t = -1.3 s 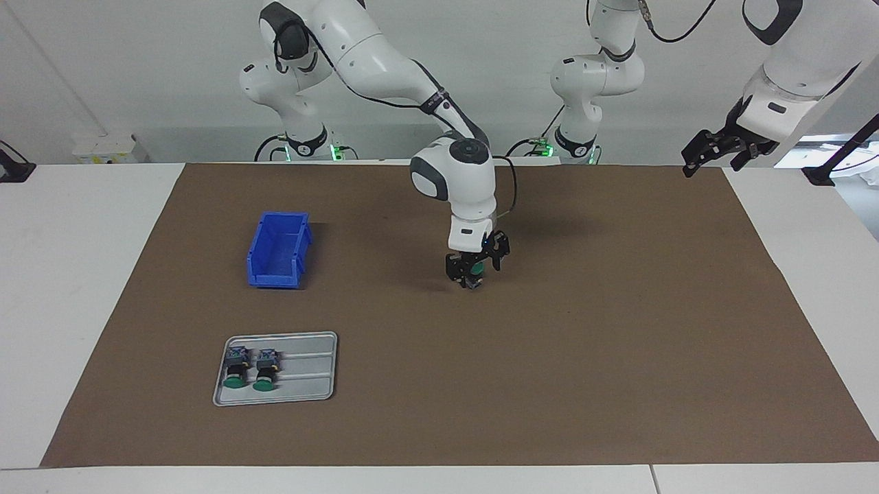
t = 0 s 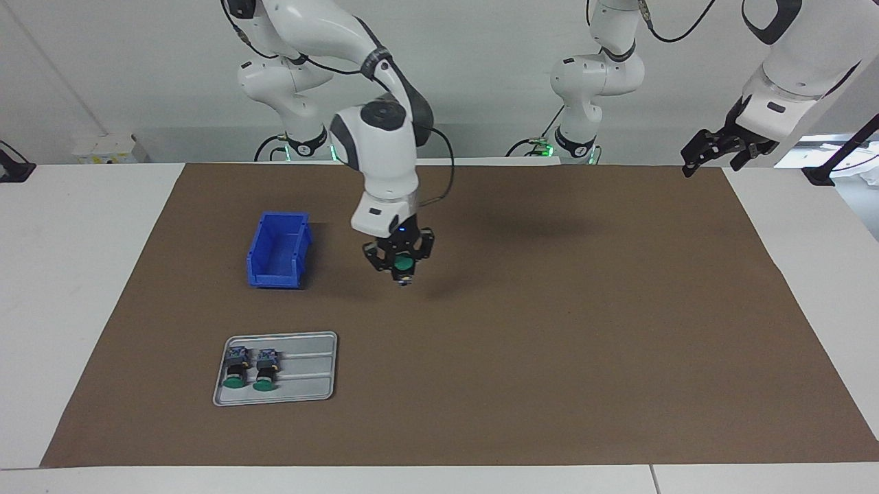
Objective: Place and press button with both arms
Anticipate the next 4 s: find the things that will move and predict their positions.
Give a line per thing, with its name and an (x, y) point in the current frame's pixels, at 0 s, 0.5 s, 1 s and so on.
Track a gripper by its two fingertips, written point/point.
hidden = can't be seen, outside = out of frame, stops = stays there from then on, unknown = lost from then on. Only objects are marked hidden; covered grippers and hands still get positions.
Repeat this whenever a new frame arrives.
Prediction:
green push button: (402, 270) (310, 242) (274, 242) (276, 253) (278, 257) (280, 263) stops
robot's right gripper: (407, 281)/(422, 277) (287, 241)/(303, 239) (267, 243)/(282, 241) (272, 255)/(287, 254) (272, 257)/(287, 256) (266, 256)/(290, 255) (261, 254)/(287, 253) (236, 225)/(274, 223) (171, 170)/(222, 172)

